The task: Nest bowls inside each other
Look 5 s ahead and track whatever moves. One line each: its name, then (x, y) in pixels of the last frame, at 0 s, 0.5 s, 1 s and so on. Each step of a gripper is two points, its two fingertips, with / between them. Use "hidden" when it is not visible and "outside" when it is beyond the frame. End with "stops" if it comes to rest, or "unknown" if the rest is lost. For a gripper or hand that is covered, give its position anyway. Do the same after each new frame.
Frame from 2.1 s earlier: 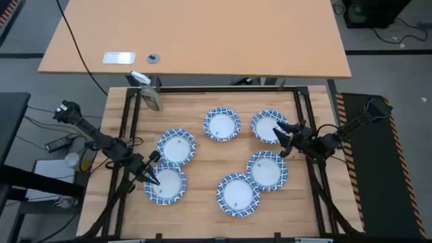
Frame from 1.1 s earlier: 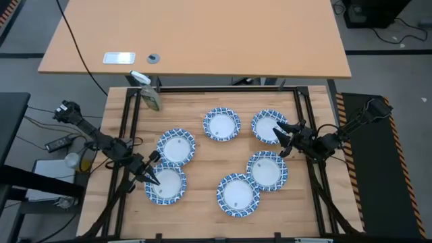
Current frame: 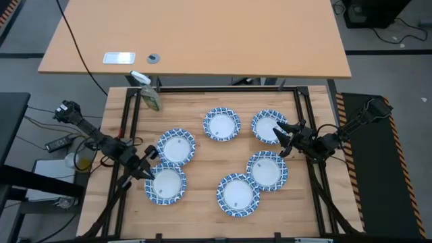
robot's left gripper: (154, 179)/(154, 179) (166, 148)/(165, 149) (172, 137)/(172, 137) (180, 128)/(181, 129) (190, 121)/(194, 125) (202, 113)/(206, 118) (200, 113)/(203, 119) (195, 114)/(198, 121) (201, 121)/(203, 128) (204, 121)/(204, 129) (201, 115)/(202, 123)
robot's right gripper: (273, 128)/(277, 122) (274, 127)/(277, 121) (271, 131)/(273, 124) (261, 119)/(265, 114) (251, 120)/(256, 113) (251, 113)/(257, 107) (246, 119)/(249, 110) (243, 126)/(245, 117) (241, 128)/(243, 119) (238, 130)/(239, 121) (234, 129)/(235, 119)

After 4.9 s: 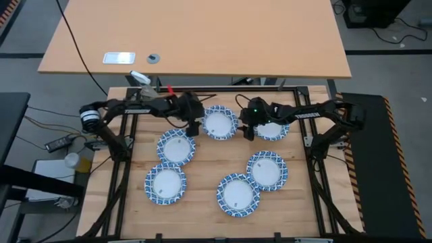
blue patterned paper bowl: (219, 122) (209, 129) (193, 140) (178, 144) stops
robot's left gripper: (203, 116)/(203, 124) (191, 123)/(192, 131) (173, 133)/(175, 142) (152, 142)/(155, 150) (153, 140)/(156, 148) (159, 139)/(163, 147) (177, 127)/(180, 135) (195, 122)/(197, 130) (181, 132)/(182, 140) (171, 144)/(172, 152) (170, 143)/(172, 150)
robot's right gripper: (236, 129)/(237, 119) (224, 132)/(225, 122) (207, 142)/(207, 131) (197, 145)/(196, 135) (197, 141)/(196, 131) (197, 144)/(195, 134) (217, 128)/(218, 118) (245, 122)/(250, 114) (241, 130)/(245, 122) (234, 140)/(237, 131) (231, 143)/(233, 134)

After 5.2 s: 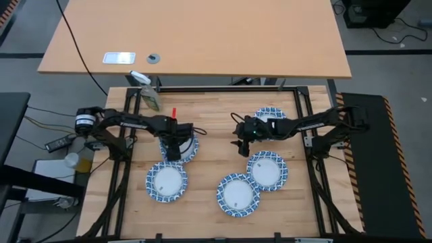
blue patterned paper bowl: (167, 182) (167, 182) (167, 182) (167, 182) (170, 184) (173, 186) (178, 188) stops
robot's left gripper: (174, 141)/(176, 149) (164, 142)/(167, 151) (154, 158)/(159, 165) (157, 168)/(161, 175) (157, 158)/(161, 165) (157, 169)/(161, 176) (160, 178)/(163, 185) (156, 154)/(159, 162) (157, 148)/(160, 156) (162, 145)/(165, 154) (190, 133)/(192, 141)
robot's right gripper: (231, 142)/(233, 133) (215, 143)/(216, 134) (204, 142)/(204, 132) (204, 143)/(203, 133) (202, 146)/(201, 136) (206, 148)/(205, 139) (204, 149)/(203, 139) (206, 146)/(206, 137) (201, 146)/(201, 136) (197, 144)/(197, 134) (227, 125)/(230, 116)

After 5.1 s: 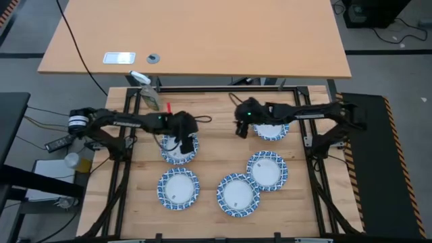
blue patterned paper bowl: (271, 124) (271, 124) (264, 125) (247, 129) (237, 133) (237, 133) (237, 133) (229, 131) (229, 131) (228, 130) (224, 131)
robot's left gripper: (193, 131)/(195, 139) (211, 125)/(212, 132) (215, 125)/(216, 132) (209, 128)/(210, 135) (209, 126)/(210, 133) (209, 112)/(210, 119) (208, 122)/(208, 129) (210, 130)/(209, 137) (205, 130)/(205, 137) (211, 130)/(210, 136) (203, 127)/(203, 134)
robot's right gripper: (235, 122)/(238, 113) (255, 122)/(261, 115) (260, 130)/(265, 124) (240, 132)/(243, 124) (256, 126)/(261, 119) (262, 130)/(266, 123) (261, 135)/(265, 128) (248, 135)/(251, 128) (250, 134)/(253, 127) (244, 137)/(247, 130) (237, 136)/(239, 129)

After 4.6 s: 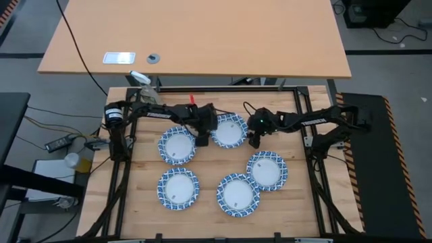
blue patterned paper bowl: (228, 130) (223, 132) (218, 133) (210, 136) (197, 138) (182, 144) (180, 144) (180, 144) (180, 144) (176, 141) (172, 138)
robot's left gripper: (211, 127)/(210, 134) (201, 129)/(201, 136) (198, 129)/(198, 137) (192, 130)/(192, 138) (177, 133)/(178, 140) (161, 143)/(164, 150) (156, 144)/(158, 152) (161, 145)/(163, 152) (180, 148)/(183, 155) (187, 149)/(190, 157) (180, 147)/(183, 154)
robot's right gripper: (244, 136)/(247, 129) (234, 137)/(237, 129) (231, 140)/(233, 132) (223, 143)/(224, 134) (210, 144)/(210, 135) (197, 150)/(196, 141) (200, 148)/(199, 139) (205, 148)/(204, 139) (212, 148)/(212, 139) (213, 148)/(213, 139) (216, 148)/(216, 139)

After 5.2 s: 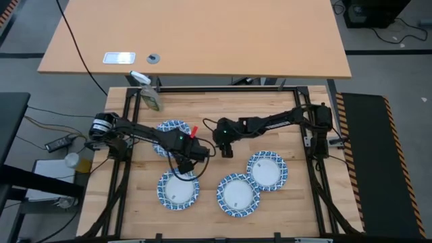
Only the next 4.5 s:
blue patterned paper bowl: (172, 139) (172, 139) (172, 139) (170, 136) (168, 133) (168, 131) (169, 127) stops
blue patterned paper bowl: (172, 140) (172, 140) (172, 140) (170, 137) (168, 134) (168, 131) (169, 128) stops
blue patterned paper bowl: (172, 138) (172, 138) (172, 138) (170, 135) (168, 132) (168, 130) stops
robot's left gripper: (179, 148)/(182, 155) (176, 145)/(180, 152) (174, 146)/(177, 153) (171, 144)/(173, 148) (165, 142)/(166, 145) (169, 138)/(169, 141) (170, 132)/(170, 134) (163, 132)/(163, 134) (168, 137)/(170, 147) (168, 134)/(172, 143)

